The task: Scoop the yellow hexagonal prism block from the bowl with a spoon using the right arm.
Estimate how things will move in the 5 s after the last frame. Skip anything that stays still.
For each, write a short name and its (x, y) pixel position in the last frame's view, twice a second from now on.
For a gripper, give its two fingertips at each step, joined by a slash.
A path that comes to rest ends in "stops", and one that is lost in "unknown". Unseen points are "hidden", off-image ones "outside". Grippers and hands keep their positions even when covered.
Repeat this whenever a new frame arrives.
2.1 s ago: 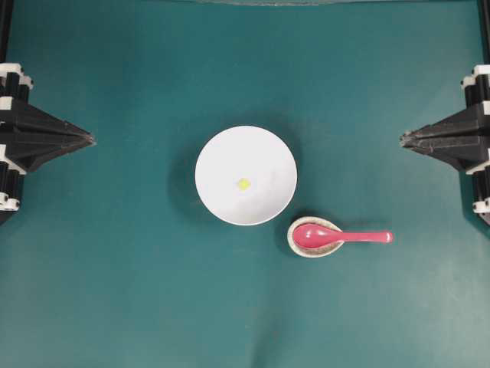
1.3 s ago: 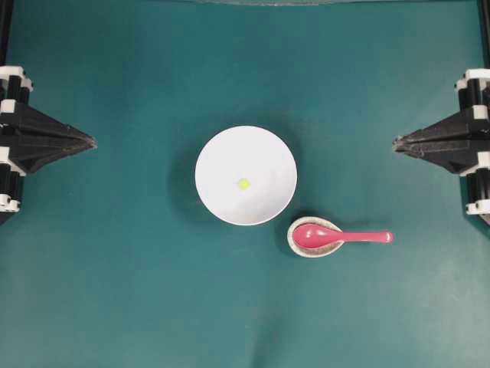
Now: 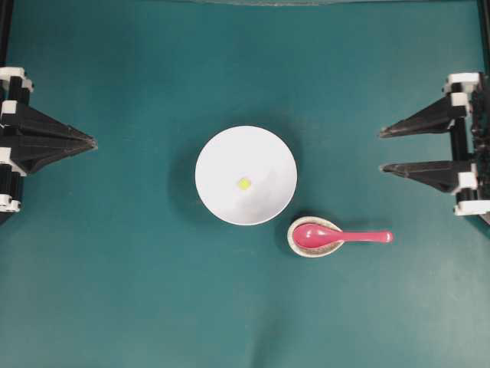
red spoon: (337, 236) (337, 236) (337, 236) (337, 236) (337, 236) (337, 236) (337, 236) (337, 236) (337, 236) (335, 237) (333, 213)
robot's right gripper: (391, 179)/(387, 122) (353, 195)/(351, 145) (354, 227)/(349, 182) (354, 245)/(350, 201) (355, 257)/(350, 214) (352, 253)/(350, 213) (354, 253)/(352, 213) (354, 254)/(353, 215) (355, 255)/(353, 215) (353, 249)/(352, 223) (354, 228)/(353, 199)

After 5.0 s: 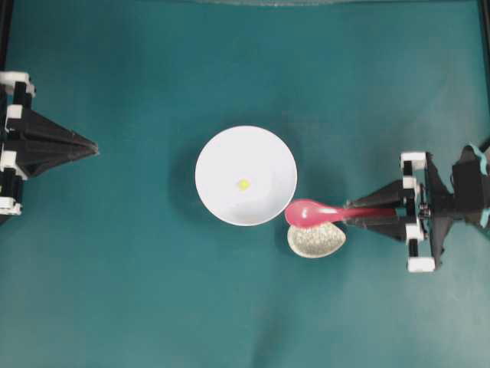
red spoon: (333, 213) (314, 174) (293, 171) (280, 170) (280, 172) (280, 175) (272, 177) (257, 174) (244, 172) (237, 166) (234, 163)
yellow hexagonal prism block: (243, 184) (243, 184) (243, 184) (243, 184) (243, 184) (243, 184) (240, 183) (225, 176) (214, 174) (208, 168) (206, 165)
robot's right gripper: (354, 228)/(353, 199) (336, 184)/(337, 157) (318, 170)/(320, 144) (291, 185)/(292, 160) (294, 177)/(298, 152) (295, 181)/(299, 156) (289, 183)/(294, 159) (268, 181)/(272, 156) (252, 175)/(257, 150) (246, 170)/(251, 146) (246, 168)/(251, 143)

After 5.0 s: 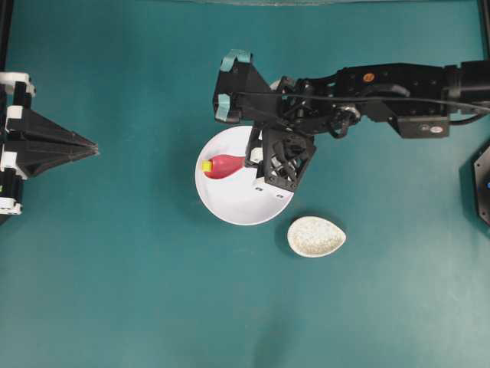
red spoon: (235, 164) (221, 149) (240, 130) (258, 111) (270, 107) stops
yellow hexagonal prism block: (207, 166) (193, 151) (217, 132) (242, 112) (256, 108) stops
robot's right gripper: (246, 168)/(251, 143) (237, 154)/(241, 128) (238, 128)/(243, 98) (288, 119)/(292, 87) (306, 121)/(309, 89) stops

